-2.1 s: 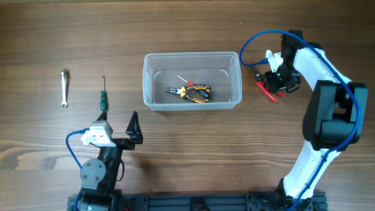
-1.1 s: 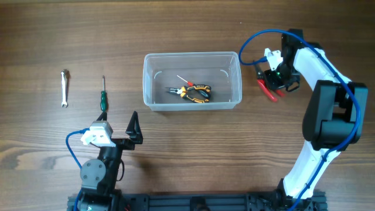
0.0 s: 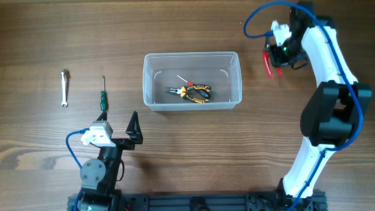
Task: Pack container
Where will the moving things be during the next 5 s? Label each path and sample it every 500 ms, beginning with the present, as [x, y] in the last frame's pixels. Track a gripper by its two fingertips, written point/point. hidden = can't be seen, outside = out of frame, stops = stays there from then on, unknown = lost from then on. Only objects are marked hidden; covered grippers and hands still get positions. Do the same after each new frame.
red-handled snips: [272, 57] [237, 42] [219, 54] [200, 65] [188, 73] stops
robot's right gripper: [273, 62]/[275, 62] [236, 46]/[237, 45] [198, 59]/[199, 57] [194, 67]/[195, 66] [193, 76]/[193, 75] [192, 78]/[193, 75] [190, 77]/[194, 71] [208, 40]/[231, 19] [289, 33]/[328, 25] [318, 33]/[358, 36] [332, 33]/[370, 40]

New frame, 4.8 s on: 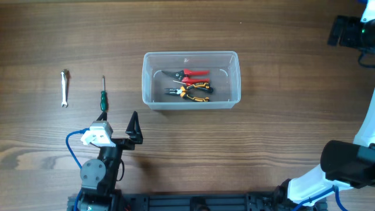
robot's left gripper: [106, 112]/[135, 112] [106, 112]/[135, 112] [114, 111]/[142, 115] [117, 111]/[146, 118] [71, 89]/[108, 83] [50, 90]/[83, 80] [42, 64]/[73, 59] [44, 69]/[73, 65] [39, 73]/[69, 71] [46, 82]/[74, 79] [45, 81]/[72, 77]

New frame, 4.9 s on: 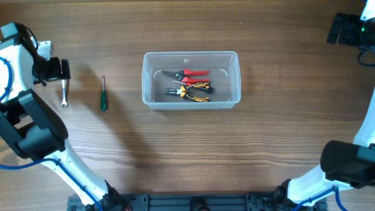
silver wrench: [64, 88] [64, 88] [64, 88] [64, 88] [64, 88] [64, 88] [64, 88] [66, 88] [67, 88] [65, 83] [93, 53]
robot's left gripper: [43, 80]/[71, 77] [49, 80]/[76, 77] [54, 84]/[80, 81] [54, 83]/[80, 80] [57, 86]/[82, 83] [61, 85]/[78, 83] [66, 85]/[73, 84] [68, 84]/[72, 84] [69, 84]/[70, 84] [70, 84]/[70, 84] [81, 36]/[82, 36]

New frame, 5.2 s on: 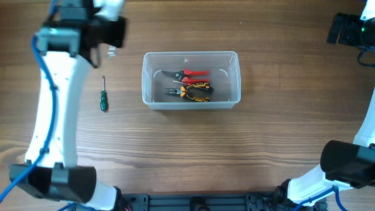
silver wrench: [112, 36] [169, 55] [186, 70] [187, 79] [186, 87] [184, 94] stops
robot's left gripper: [123, 24]/[123, 24] [189, 48]/[189, 49] [196, 67]/[196, 67] [197, 77]/[197, 77] [195, 79]/[197, 81] [193, 63]/[201, 77] [153, 15]/[182, 32] [102, 48]/[137, 53] [76, 83]/[107, 75] [89, 104]/[117, 96] [90, 102]/[115, 92]

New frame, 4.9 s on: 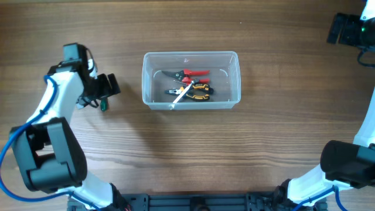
robot's left gripper: [92, 101]/[117, 91] [87, 99]/[112, 91] [87, 95]/[113, 87] [90, 96]/[117, 91] [89, 95]/[116, 90] [91, 94]/[118, 91] [87, 92]/[113, 89] [88, 92]/[114, 89] [89, 95]/[115, 93] [90, 97]/[115, 95] [95, 96]/[121, 95]

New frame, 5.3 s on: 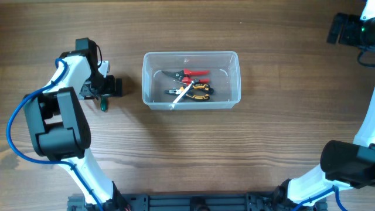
green-handled screwdriver: [104, 95] [104, 95] [104, 95] [104, 95] [105, 95] [105, 93] hidden hidden hidden hidden [168, 91]
robot's left gripper: [95, 98]/[121, 96] [97, 98]/[119, 97] [101, 98]/[114, 97] [102, 98]/[111, 98] [104, 98]/[108, 98] [106, 98]/[107, 98] [98, 62]/[99, 62] [168, 58]/[168, 58] [182, 70]/[182, 71] [184, 81]/[184, 81] [181, 80]/[187, 86]

